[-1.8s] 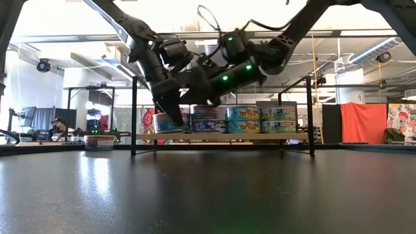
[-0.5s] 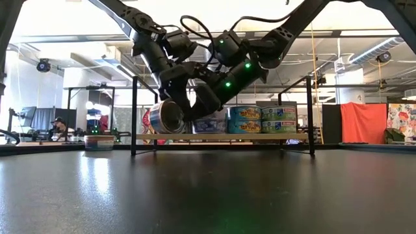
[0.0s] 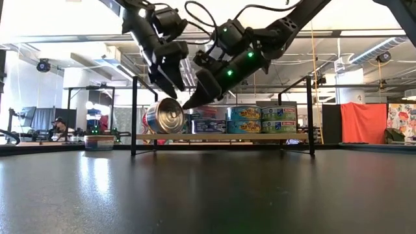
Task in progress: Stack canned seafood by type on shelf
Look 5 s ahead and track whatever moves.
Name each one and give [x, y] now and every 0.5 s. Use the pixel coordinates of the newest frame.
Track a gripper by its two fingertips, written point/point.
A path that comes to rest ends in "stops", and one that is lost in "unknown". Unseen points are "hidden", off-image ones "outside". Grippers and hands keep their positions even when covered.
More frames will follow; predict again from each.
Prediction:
blue Wild Planet can: [164, 116] [164, 117] [164, 116] [169, 105] [164, 44] [163, 56] [163, 89] [166, 111] [167, 121] [164, 122] [164, 122]
left gripper: [176, 98]/[183, 91] [165, 106]/[173, 106] [163, 108]/[169, 110] [164, 95]/[174, 96] [151, 43]/[166, 32] [148, 62]/[159, 44] [149, 100]/[153, 76] [154, 121]/[158, 99] [155, 131]/[162, 109] [154, 133]/[162, 110] [152, 133]/[163, 110]
right gripper: [182, 107]/[183, 109] [183, 98]/[184, 100] [181, 86]/[183, 88] [190, 66]/[192, 68] [211, 36]/[213, 38] outside outside [257, 0]/[259, 2] [253, 4]/[255, 6] [256, 15]/[258, 17] [255, 18]/[257, 21]

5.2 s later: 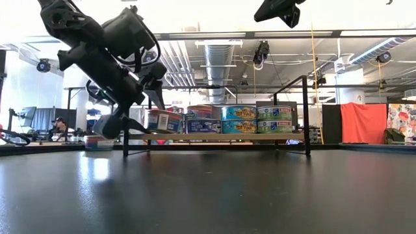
left gripper: [152, 133]/[164, 110] [157, 129]/[166, 107] [157, 106]/[169, 83] [163, 66]/[180, 42] [179, 29]/[199, 11] [162, 66]/[184, 62] [166, 64]/[186, 60] [163, 74]/[187, 68] [162, 84]/[177, 79] [178, 113]/[180, 113] [176, 114]/[178, 114]
right gripper: [254, 17]/[255, 19] [250, 29]/[252, 31] [250, 26]/[252, 29] [252, 20]/[254, 23] [263, 19]/[265, 22] [277, 25]/[279, 27] [272, 1]/[274, 3] outside outside outside outside

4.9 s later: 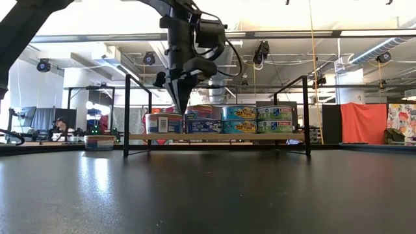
left gripper: [181, 115]/[183, 115] [157, 110]/[160, 110] [148, 115]/[151, 115] [163, 114]/[165, 114] [177, 116]/[180, 116] [170, 113]/[172, 113] [166, 108]/[168, 108] [174, 99]/[177, 99] [196, 75]/[198, 75] [199, 74]/[201, 74] [197, 83]/[199, 83]

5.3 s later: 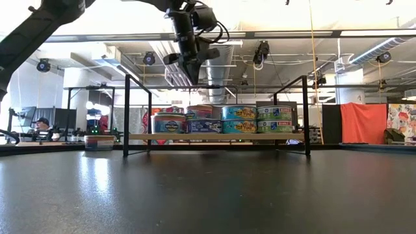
left gripper: [194, 85]/[196, 85] [203, 83]/[205, 83] [201, 85]/[203, 85] [199, 87]/[202, 87] [195, 88]/[197, 88] [192, 96]/[194, 96] [192, 106]/[194, 106] [202, 97]/[204, 96] [193, 54]/[195, 54] [147, 27]/[149, 26] [125, 48]/[127, 47]
right gripper: outside outside outside outside outside outside outside outside outside [280, 8]/[282, 8] [268, 6]/[270, 7]

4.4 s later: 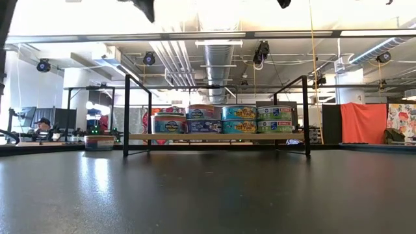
blue and red salmon can: [99, 143] [99, 143] [99, 143] [99, 143] [99, 143] [99, 143] [99, 143] [88, 143] [72, 144] [65, 144] [55, 144]
left gripper: [151, 23]/[153, 22] [130, 44]/[132, 43] [108, 64]/[110, 64] [99, 85]/[101, 85] [99, 105]/[101, 105] [98, 125]/[101, 125] [96, 136]/[99, 136] [83, 137]/[86, 137] [71, 135]/[74, 135] [85, 130]/[88, 130] [85, 130]/[88, 130]
right gripper: [282, 8]/[284, 8] [270, 7]/[272, 7] [259, 6]/[261, 6] outside outside outside outside outside outside outside outside

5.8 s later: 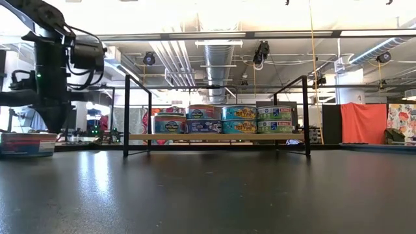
blue and red salmon can: [28, 145] [5, 146] [1, 146] hidden hidden hidden [29, 152] [42, 152] stops
left gripper: [53, 135]/[57, 135] [35, 142]/[39, 142] [19, 140]/[25, 140] outside outside outside outside outside outside outside outside
right gripper: outside outside outside outside outside outside outside outside [220, 8]/[226, 19] [199, 6]/[207, 18] [183, 5]/[192, 18]

